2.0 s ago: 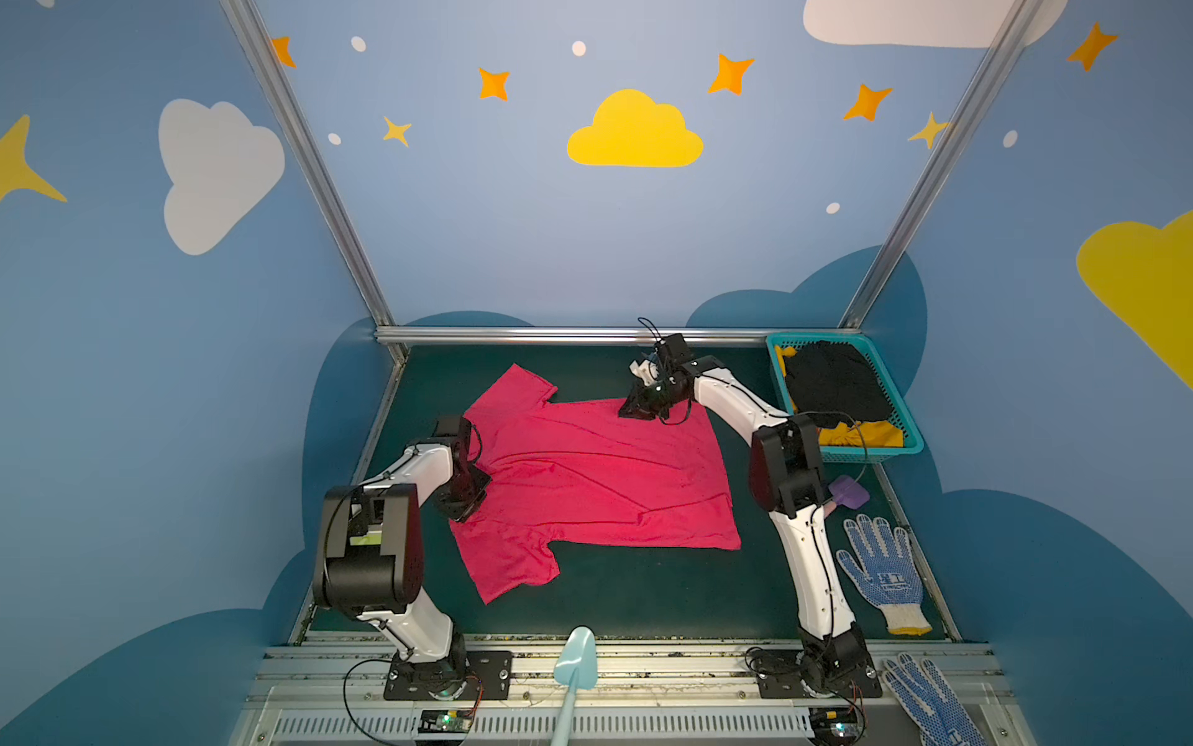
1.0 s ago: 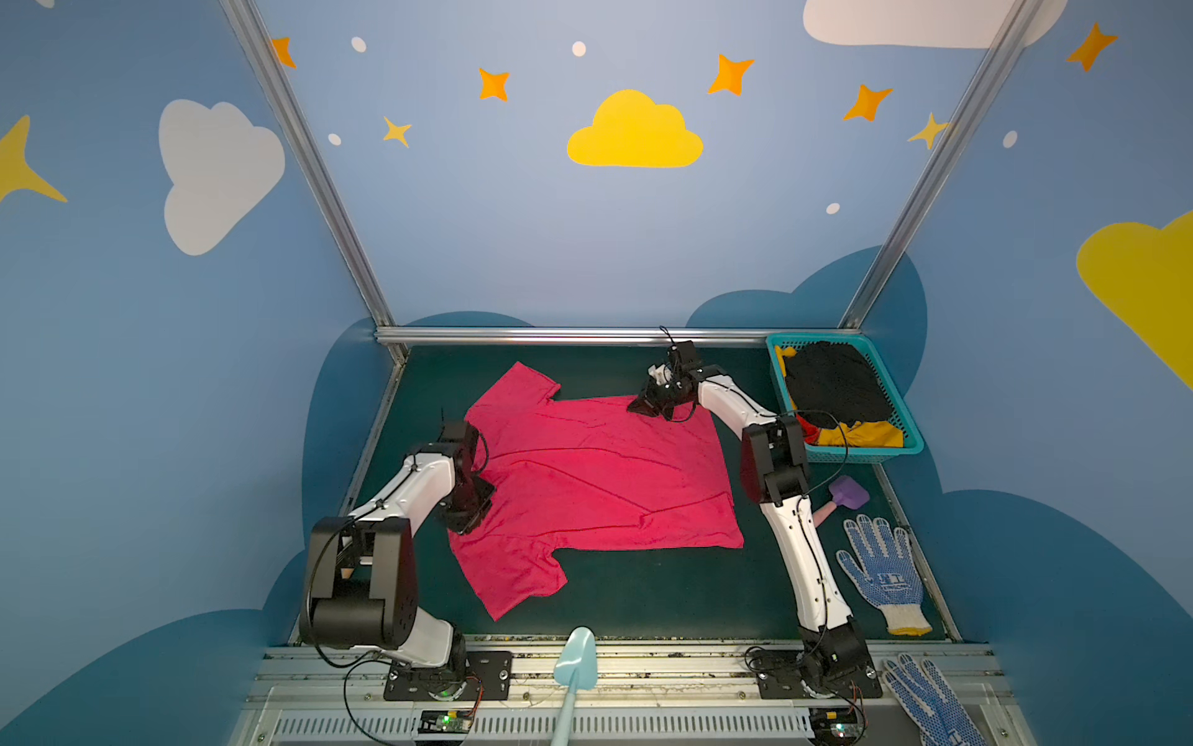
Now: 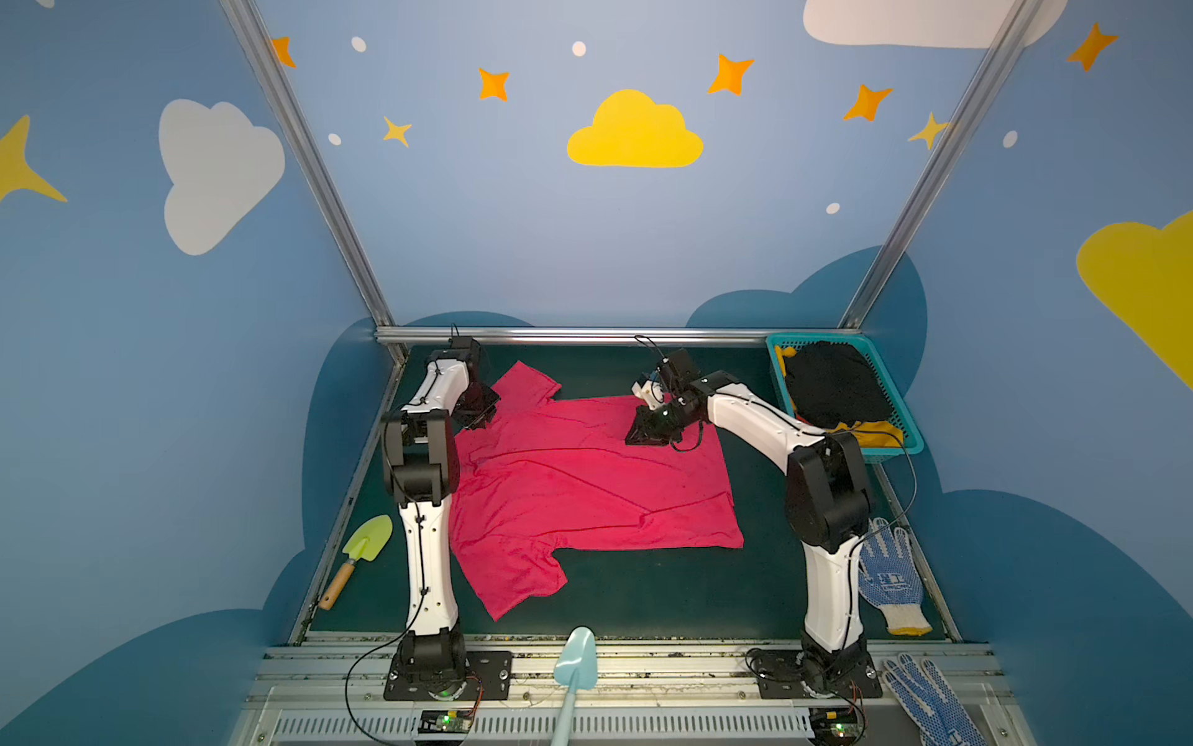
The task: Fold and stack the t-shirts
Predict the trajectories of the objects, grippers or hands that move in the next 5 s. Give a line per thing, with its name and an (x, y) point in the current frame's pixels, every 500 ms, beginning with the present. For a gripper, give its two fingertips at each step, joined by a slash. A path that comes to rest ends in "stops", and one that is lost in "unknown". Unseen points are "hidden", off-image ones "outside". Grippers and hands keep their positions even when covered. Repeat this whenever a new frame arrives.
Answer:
robot's left gripper: (484, 424)/(488, 421) (497, 403)/(503, 397) (498, 391)/(515, 377) (474, 384)/(495, 368) (481, 398)/(504, 382) (484, 395)/(507, 380) (478, 395)/(505, 381) (475, 390)/(505, 377) (475, 384)/(501, 375) (489, 388)/(500, 384) (494, 370)/(494, 370)
robot's right gripper: (627, 440)/(632, 440) (643, 428)/(650, 429) (682, 384)/(694, 389) (695, 388)/(710, 396) (695, 387)/(713, 396) (696, 388)/(709, 395) (700, 392)/(705, 395) stops

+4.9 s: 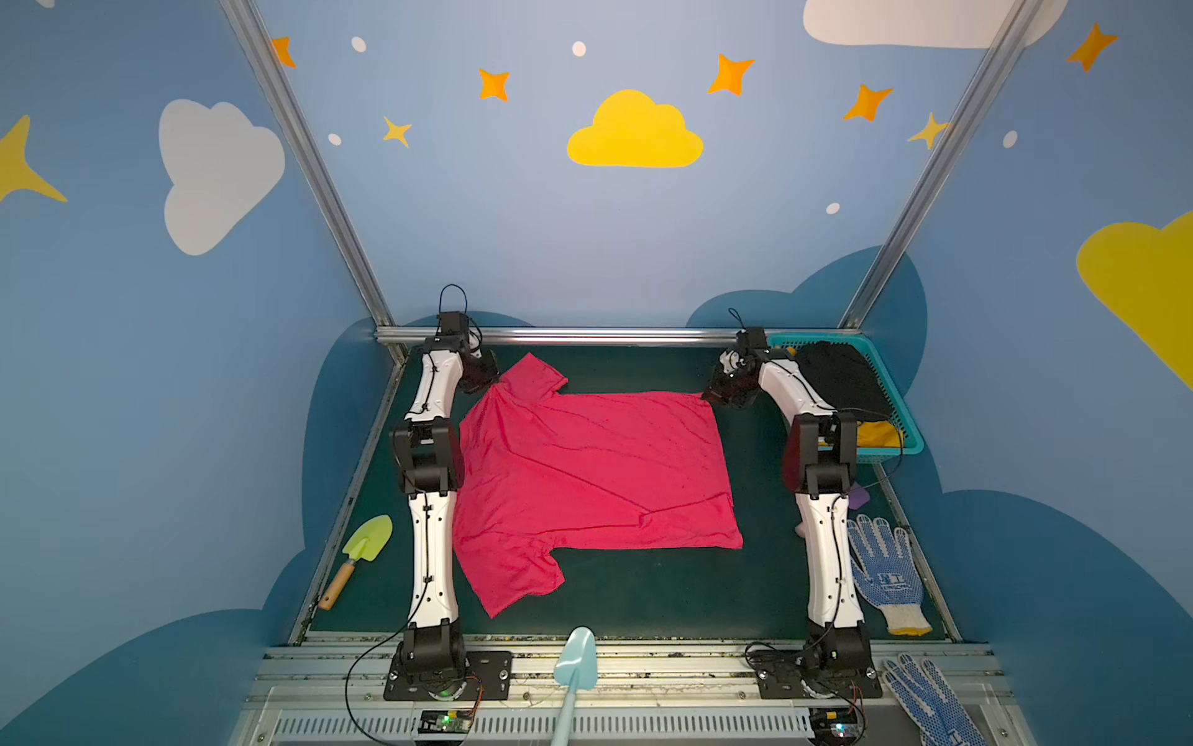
robot's left gripper: (495, 378)/(495, 378) (488, 372)/(488, 372) (470, 410)/(472, 409) (455, 437)/(472, 431) (467, 378)/(503, 371) (491, 397)/(524, 390) (503, 400)/(518, 397) (509, 394)/(511, 394) (494, 390)/(522, 387) (497, 395)/(523, 393) (507, 400)/(516, 399)
robot's right gripper: (704, 395)/(704, 395) (713, 379)/(714, 379) (720, 425)/(720, 426) (720, 445)/(725, 447) (710, 433)/(734, 437) (720, 426)/(746, 430) (722, 432)/(748, 437) stops

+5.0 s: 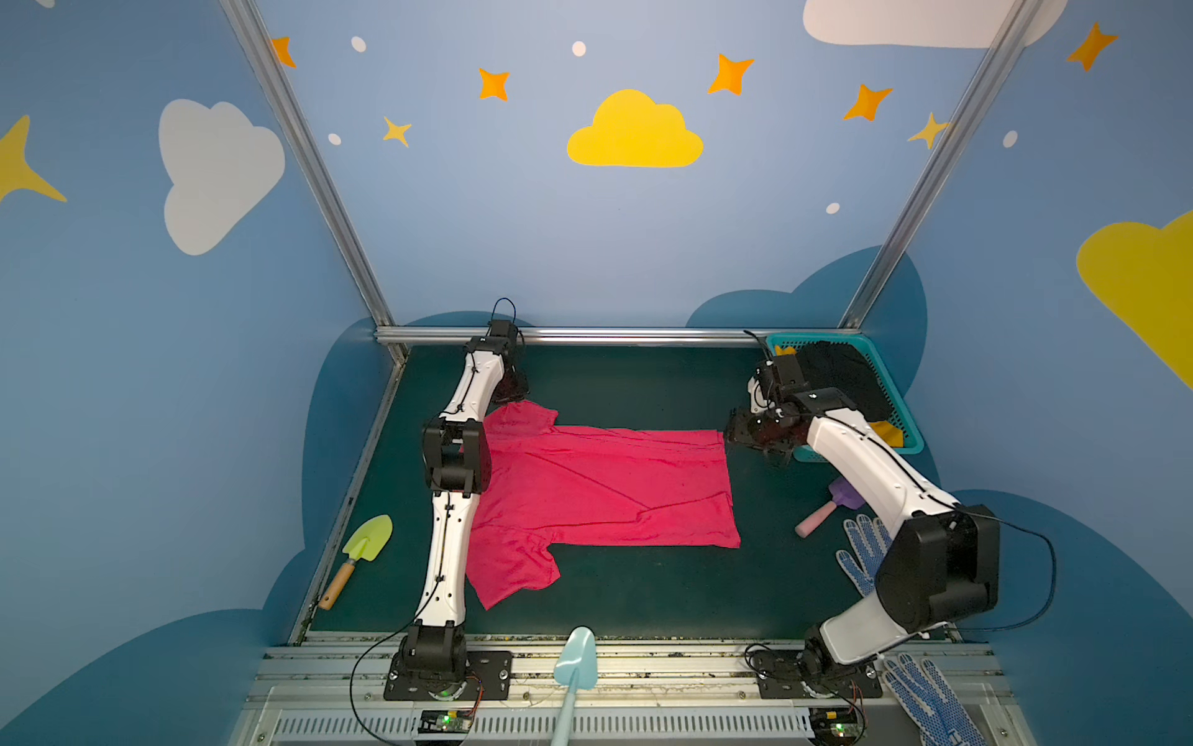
robot's left gripper: (507, 400)/(516, 399) (511, 399)/(511, 399) (501, 426)/(501, 426) (493, 484)/(497, 483) (482, 499)/(505, 489) (510, 455)/(535, 450) (524, 471)/(551, 466) (538, 486)/(544, 485) (537, 500)/(552, 500) (555, 440)/(577, 440) (550, 448)/(570, 447)
robot's right gripper: (726, 433)/(753, 439) (725, 435)/(752, 440) (718, 444)/(744, 449) (711, 455)/(736, 461) (708, 455)/(733, 461) (693, 425)/(712, 427) (686, 435)/(705, 436) (682, 455)/(700, 457) (683, 449)/(703, 451) (702, 428)/(722, 430) (704, 438)/(713, 439)

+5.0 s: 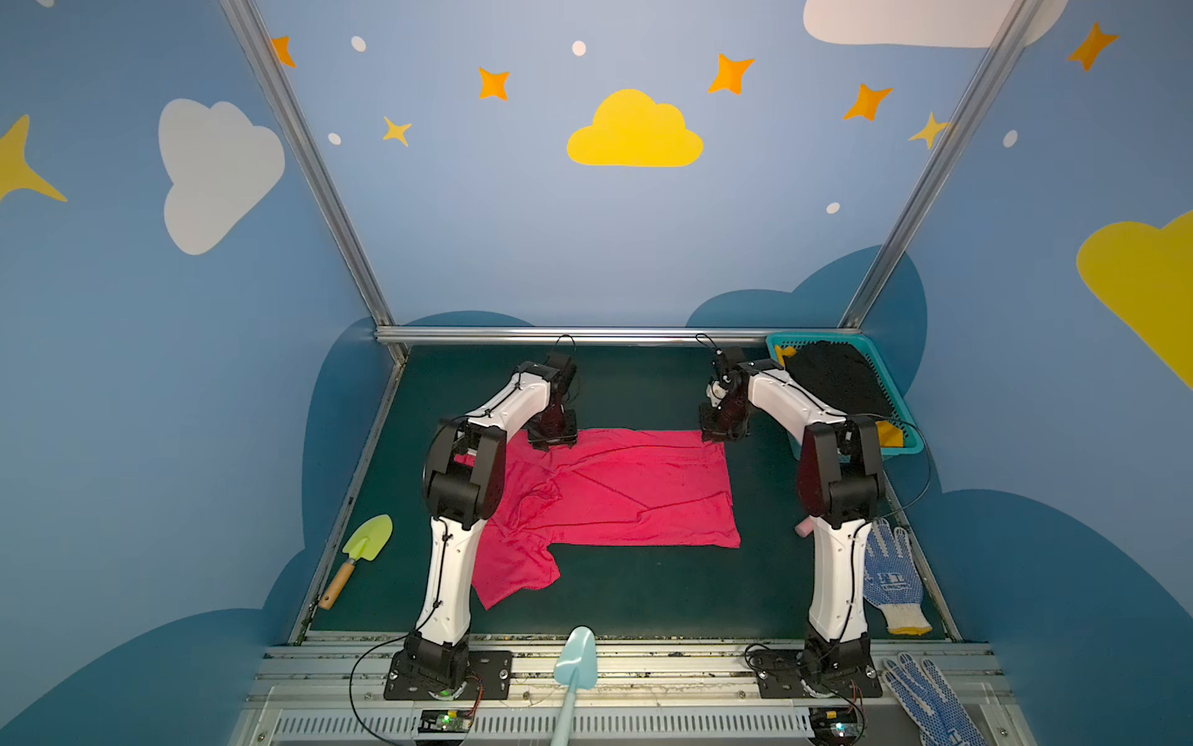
robot's left gripper: (549, 447)/(570, 446) (544, 449)/(564, 448) (544, 450)/(563, 448) (543, 450)/(562, 447) (543, 450)/(561, 446) (543, 449)/(561, 445) (543, 449)/(561, 445) (542, 448)/(560, 445) (540, 444)/(557, 440) (539, 442)/(557, 438) (523, 412)/(548, 408)
robot's right gripper: (704, 438)/(713, 440) (700, 444)/(718, 446) (706, 448)/(712, 449) (712, 463)/(712, 463) (720, 477)/(720, 477) (706, 455)/(717, 456) (643, 445)/(643, 445) (633, 457)/(634, 457) (646, 474)/(646, 474) (656, 475)/(657, 475) (673, 445)/(674, 445)

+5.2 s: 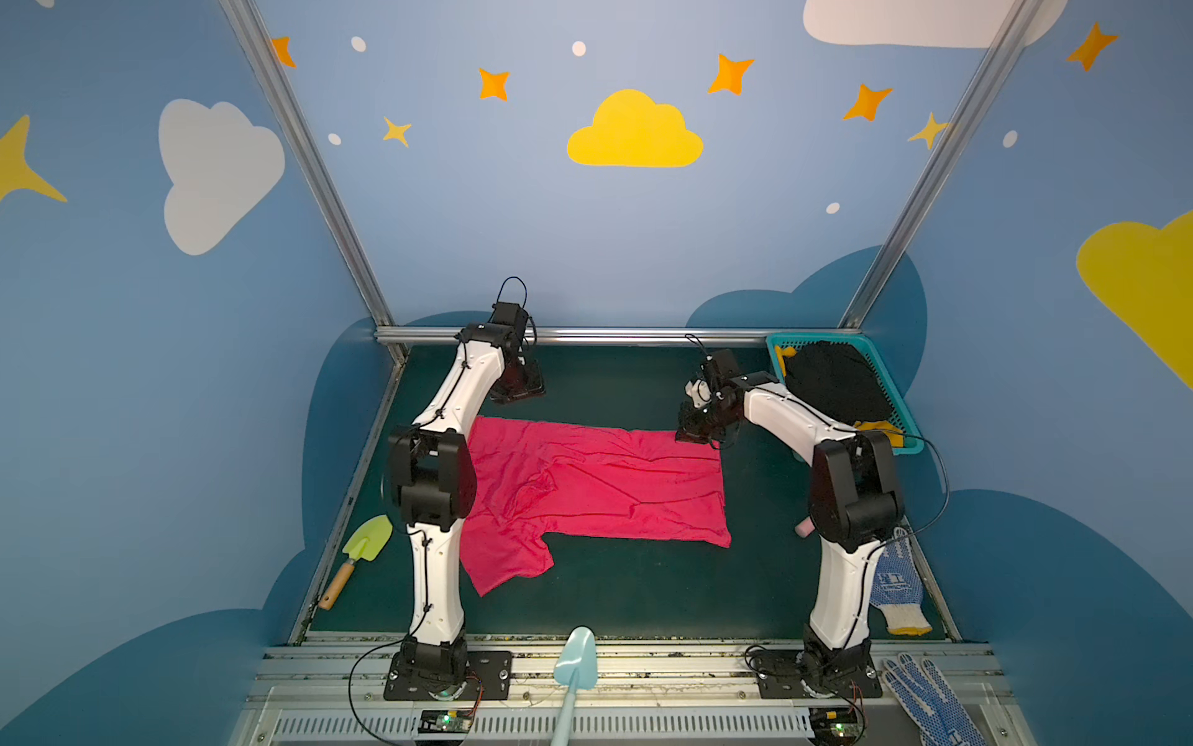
pink t-shirt: (572, 490) (572, 490) (572, 489) (574, 485) (576, 487) (576, 485) (585, 474) (595, 463) stops
robot's left gripper: (513, 399)/(538, 395) (463, 449)/(478, 443) (471, 444)/(483, 437) (484, 434)/(495, 426) (484, 434)/(495, 426) (484, 434)/(495, 426) (488, 431)/(499, 423) (505, 414)/(515, 407) (497, 410)/(524, 394) (472, 441)/(507, 425) (480, 543)/(509, 528)
robot's right gripper: (676, 437)/(678, 438) (688, 452)/(690, 452) (698, 433)/(700, 435) (705, 424)/(713, 429) (715, 438)/(737, 449) (714, 442)/(719, 445) (723, 428)/(723, 428) (731, 414)/(731, 415) (719, 403)/(740, 413) (720, 411)/(748, 419) (720, 479)/(748, 487)

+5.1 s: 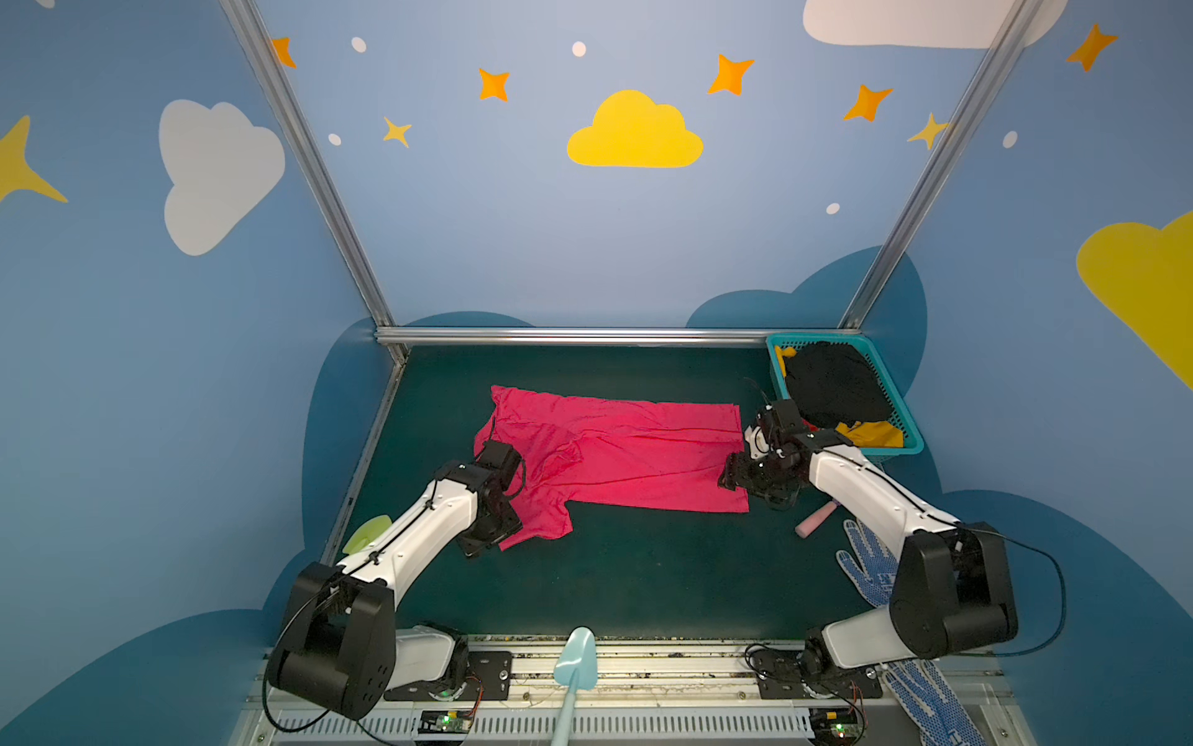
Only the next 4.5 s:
pink t-shirt: (598, 457) (598, 457) (598, 457) (598, 457) (598, 457) (604, 448) (610, 439) stops
robot's left gripper: (479, 549)/(507, 534) (491, 548)/(514, 533) (507, 542)/(513, 538) (510, 536)/(511, 536) (509, 531)/(510, 531) (511, 476)/(511, 476) (510, 433)/(510, 433) (509, 413)/(510, 413) (507, 407)/(519, 400) (502, 415)/(526, 404)
robot's right gripper: (721, 481)/(749, 489) (722, 477)/(750, 486) (728, 485)/(756, 495) (733, 499)/(761, 510) (744, 509)/(745, 509) (746, 485)/(746, 485) (750, 458)/(751, 458) (747, 442)/(747, 442) (738, 438)/(751, 442) (735, 421)/(759, 429)

